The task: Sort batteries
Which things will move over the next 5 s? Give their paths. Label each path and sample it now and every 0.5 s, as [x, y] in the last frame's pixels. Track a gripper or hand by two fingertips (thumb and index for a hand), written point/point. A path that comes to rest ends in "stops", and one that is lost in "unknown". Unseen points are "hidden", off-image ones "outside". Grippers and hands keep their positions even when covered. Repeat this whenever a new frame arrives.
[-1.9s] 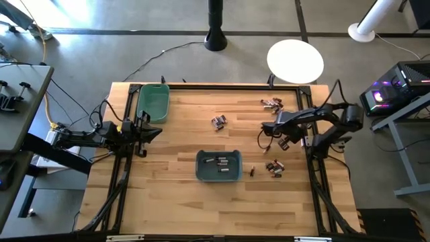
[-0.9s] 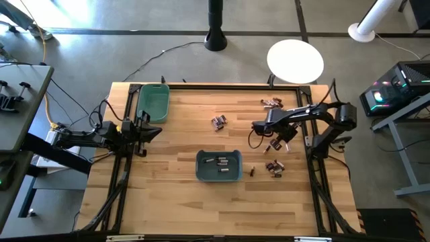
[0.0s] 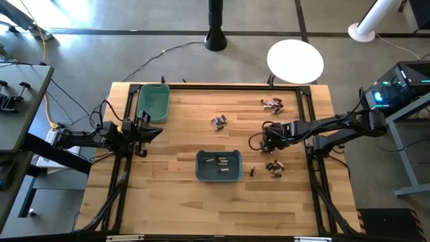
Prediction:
black and silver battery: [267, 149] [266, 149] hidden hidden hidden hidden [224, 166] stops
black and silver battery: [223, 170] [223, 170] [223, 170] [223, 170] hidden hidden [219, 175] stops
robot's right gripper: [269, 147]/[276, 145] [274, 146]/[276, 146] [250, 126]/[251, 125] [217, 164]/[217, 163] [220, 170]/[220, 169] [216, 168]/[216, 162] [229, 160]/[230, 152] [265, 163]/[269, 158] [267, 154]/[271, 149] [277, 163]/[282, 159] [279, 164]/[283, 160]

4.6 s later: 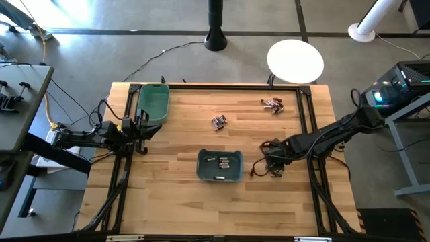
black and copper battery: hidden hidden [269, 165] [269, 165] [269, 165] [269, 165] hidden hidden hidden hidden [257, 156]
robot's right gripper: [277, 164]/[282, 160] [279, 163]/[283, 161] [275, 143]/[276, 143] [223, 158]/[223, 158] [223, 169]/[223, 168] [223, 169]/[223, 164] [233, 160]/[234, 154] [275, 172]/[277, 167] [286, 174]/[289, 169] [282, 162]/[286, 158] [278, 168]/[282, 164]

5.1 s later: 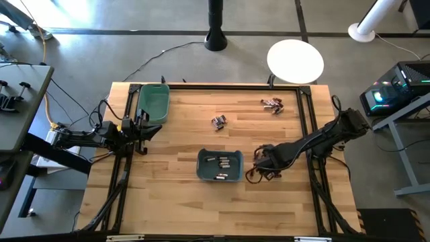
black and copper battery: [264, 146] [264, 146] [264, 146] hidden hidden hidden hidden hidden hidden hidden [244, 122]
black and copper battery: [257, 156] [247, 150] [242, 147] hidden [227, 137] [223, 135] stops
robot's right gripper: [277, 167]/[281, 163] [278, 165]/[281, 163] [254, 139]/[254, 139] [224, 162]/[224, 161] [231, 163]/[231, 162] [234, 161]/[234, 155] [238, 156]/[238, 149] [256, 158]/[259, 153] [262, 147]/[265, 142] [264, 148]/[265, 145] [251, 133]/[252, 132]

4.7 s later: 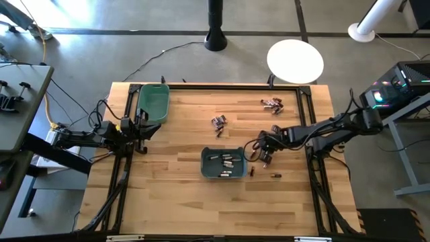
black and copper battery: hidden [244, 122] [219, 137] [187, 148] [185, 147] [183, 146] [183, 146] stops
robot's left gripper: [160, 125]/[160, 125] [164, 128]/[164, 128] [167, 128]/[167, 131] [174, 132]/[172, 143] [181, 139]/[179, 150] [187, 143]/[185, 151] [185, 143]/[184, 148] [185, 142]/[184, 148] [184, 140]/[182, 149] [184, 142]/[183, 147] [184, 144]/[183, 145]
robot's right gripper: [262, 146]/[262, 145] [243, 124]/[244, 123] [216, 139]/[216, 138] [187, 150]/[187, 148] [182, 148]/[182, 147] [182, 148]/[182, 147] [182, 147]/[182, 146] [182, 147]/[182, 146] [183, 146]/[183, 145] stops

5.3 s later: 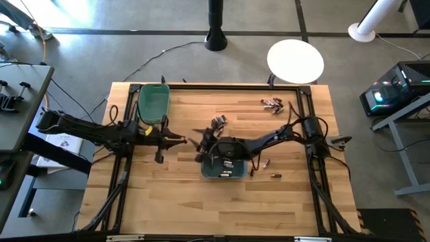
black and copper battery: [185, 140] [176, 108] hidden hidden hidden hidden [164, 109] hidden hidden hidden hidden
human hand: outside outside outside [408, 53]/[403, 47] [386, 23]/[380, 17] outside outside outside outside outside outside
robot's left gripper: [184, 139]/[184, 140] [176, 105]/[176, 106] [168, 84]/[169, 85] [160, 97]/[161, 97] [162, 105]/[163, 106] [159, 97]/[164, 101] [160, 85]/[166, 90] [187, 113]/[189, 120] [191, 123]/[191, 131] stops
robot's right gripper: [188, 137]/[192, 130] [214, 140]/[218, 133] [220, 145]/[224, 139] [225, 148]/[229, 141] [226, 146]/[230, 140] [226, 145]/[230, 139] [229, 147]/[233, 141] [265, 141]/[270, 134] [270, 176]/[273, 169] [275, 174]/[277, 169] [277, 177]/[279, 172]

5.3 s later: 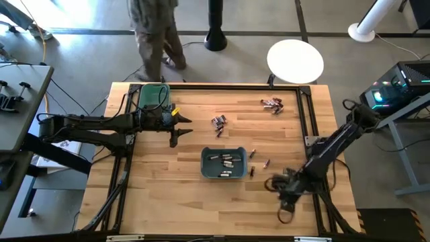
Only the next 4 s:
black and copper battery: hidden hidden [257, 166] [248, 163] [228, 157] [214, 151] [204, 146] stops
robot's left gripper: [192, 122]/[193, 130] [192, 122]/[192, 130] [192, 122]/[193, 130] [197, 123]/[197, 132] [206, 134]/[205, 143] [206, 140]/[204, 149] [205, 145]/[203, 154] [205, 143]/[204, 148] [206, 145]/[205, 147]
robot's right gripper: [279, 199]/[280, 193] [284, 200]/[284, 195] [266, 180]/[267, 179] [247, 167]/[247, 166] [220, 162]/[220, 160] [210, 154]/[210, 153] [202, 146]/[202, 144] stops

